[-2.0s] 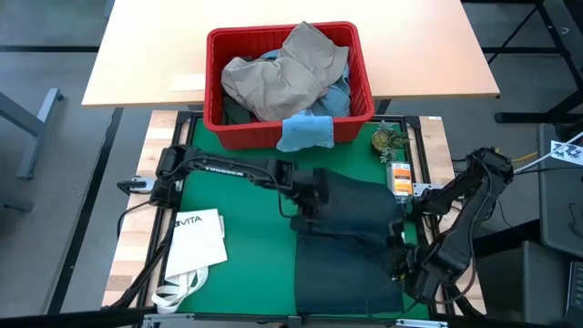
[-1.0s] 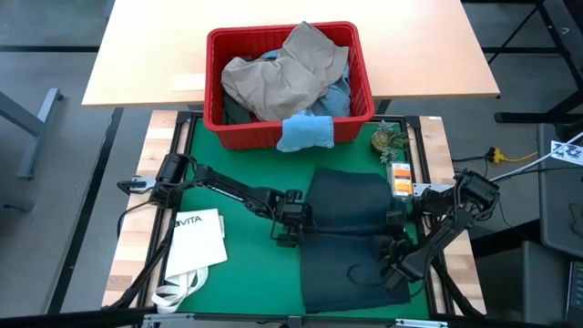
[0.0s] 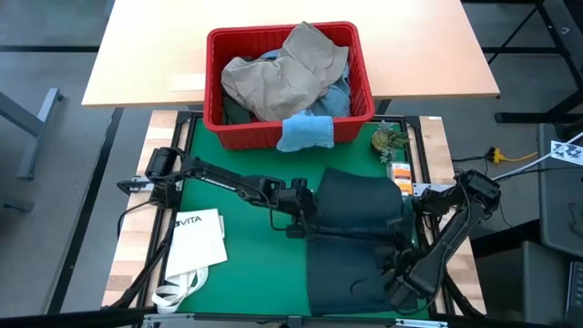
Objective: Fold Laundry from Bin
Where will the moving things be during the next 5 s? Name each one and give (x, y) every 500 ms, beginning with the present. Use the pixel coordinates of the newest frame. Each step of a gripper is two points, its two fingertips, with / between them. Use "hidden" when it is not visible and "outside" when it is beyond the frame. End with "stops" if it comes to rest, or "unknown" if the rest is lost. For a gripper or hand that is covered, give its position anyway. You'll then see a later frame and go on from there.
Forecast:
dark blue jeans: (360, 243) (360, 244) (362, 245) (354, 247) (346, 249) (341, 250) (341, 250) (341, 250) (341, 250) (341, 250) (346, 250)
left gripper: (323, 227)/(325, 220) (327, 212)/(332, 203) (326, 208)/(332, 201) (318, 207)/(322, 200) (309, 206)/(313, 199) (308, 212)/(311, 202) (312, 223)/(314, 211) stops
right gripper: (384, 251)/(394, 241) (373, 248)/(383, 236) (368, 249)/(377, 239) (361, 248)/(370, 237) (353, 247)/(362, 236) (355, 245)/(362, 233) (369, 234)/(371, 218) (379, 219)/(377, 201) (379, 216)/(378, 200) (381, 212)/(380, 201) (389, 206)/(388, 200)

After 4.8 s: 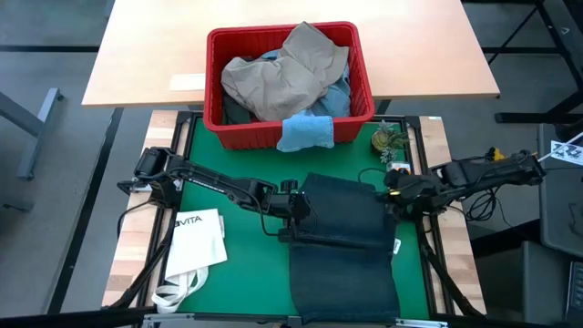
dark blue jeans: (343, 250) (351, 250) (352, 251) (354, 251) (355, 252) (355, 253) (355, 253) (355, 254) (354, 254) (347, 249) (339, 243)
left gripper: (312, 224)/(314, 214) (314, 223)/(316, 218) (318, 229)/(320, 223) (322, 234)/(324, 229) (326, 240)/(328, 234) (329, 232)/(334, 222) (332, 224)/(339, 211) (331, 216)/(339, 203) (328, 207)/(334, 198) (320, 201)/(326, 193) (312, 196)/(318, 189)
right gripper: (385, 208)/(384, 201) (394, 202)/(394, 197) (393, 202)/(392, 197) (391, 202)/(390, 197) (390, 202)/(389, 197) (384, 210)/(383, 200) (378, 218)/(378, 203) (371, 230)/(372, 214) (362, 245)/(366, 232) (352, 241)/(356, 228) (341, 232)/(344, 220)

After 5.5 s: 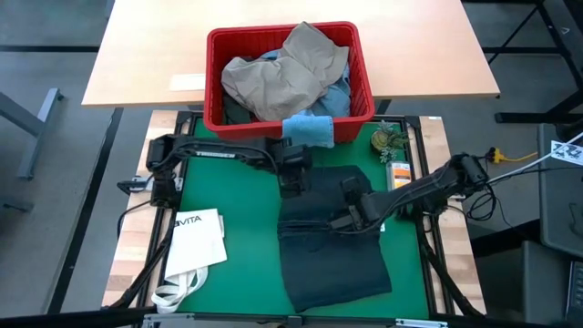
left gripper: (303, 191)/(309, 184) (307, 213)/(313, 199) (306, 220)/(309, 209) (300, 220)/(302, 210) (301, 219)/(304, 210) (302, 228)/(305, 220) (302, 235)/(305, 228) (300, 234)/(302, 226) (296, 242)/(299, 233) (290, 251)/(293, 242) (289, 253)/(291, 244)
right gripper: (330, 223)/(333, 211) (349, 209)/(348, 193) (351, 201)/(351, 189) (353, 200)/(353, 190) (360, 193)/(360, 184) (357, 217)/(358, 208) (354, 238)/(356, 229) (355, 239)/(357, 230) (349, 248)/(353, 238) (347, 253)/(349, 242) (346, 254)/(349, 242)

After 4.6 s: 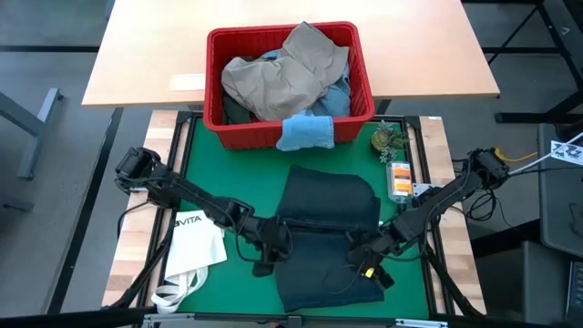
dark blue jeans: (328, 239) (328, 239) (328, 239) (327, 239) (327, 239) (325, 239) (316, 231) stops
left gripper: (289, 253)/(291, 244) (289, 253)/(291, 244) (284, 268)/(287, 254) (279, 283)/(283, 265) (278, 288)/(282, 269) (277, 289)/(282, 270) (269, 296)/(276, 276) (249, 299)/(252, 279) (260, 299)/(261, 281) (265, 296)/(267, 279) (269, 282)/(269, 277)
right gripper: (346, 254)/(349, 242) (346, 254)/(349, 242) (355, 269)/(361, 254) (364, 285)/(372, 265) (365, 290)/(377, 268) (364, 288)/(374, 270) (349, 278)/(359, 262) (345, 273)/(355, 258) (345, 273)/(355, 258) (345, 273)/(355, 258) (347, 268)/(353, 261)

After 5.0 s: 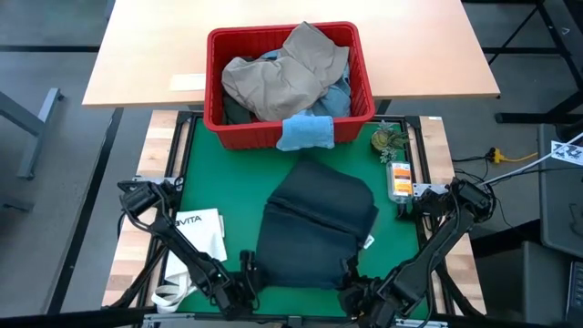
dark blue jeans: (315, 228) (317, 229) (315, 240) (317, 238) (323, 225) (326, 219) (326, 219) (327, 215) (327, 215) (327, 211) (328, 207)
left gripper: (269, 282)/(269, 277) (267, 277)/(266, 273) (261, 275)/(260, 272) (261, 259)/(262, 255) (273, 214)/(275, 211) (292, 185)/(294, 181) (306, 175)/(309, 171) (308, 174)/(311, 170) (305, 175)/(313, 168) (303, 173)/(313, 164) (301, 171)/(313, 160)
right gripper: (347, 268)/(353, 261) (348, 265)/(352, 261) (352, 275)/(355, 272) (365, 272)/(367, 267) (369, 248)/(370, 244) (363, 238)/(364, 233) (359, 229)/(360, 224) (358, 225)/(359, 220) (356, 230)/(360, 215) (355, 229)/(362, 213) (355, 228)/(365, 211)

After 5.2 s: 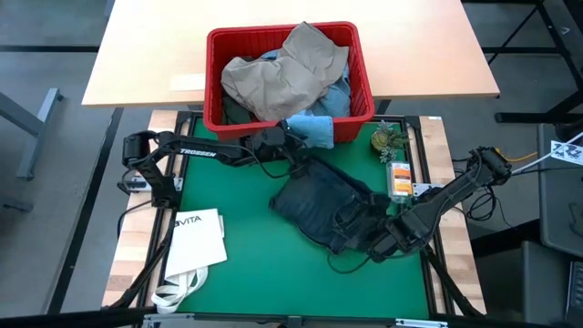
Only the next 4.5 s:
dark blue jeans: (328, 205) (327, 193) (327, 191) (325, 195) (320, 202) (311, 212) (302, 220) stops
left gripper: (300, 170)/(312, 158) (295, 168)/(307, 152) (289, 187)/(301, 174) (291, 197)/(298, 185) (289, 203)/(293, 192) (282, 206)/(285, 196) (277, 209)/(279, 200) (287, 206)/(291, 195) stops
right gripper: (354, 228)/(366, 210) (348, 228)/(364, 209) (330, 234)/(348, 218) (325, 237)/(339, 224) (323, 238)/(334, 227) (323, 239)/(332, 229) (323, 239)/(330, 228) (322, 225)/(325, 212) (322, 219)/(324, 205) (322, 219)/(324, 205)

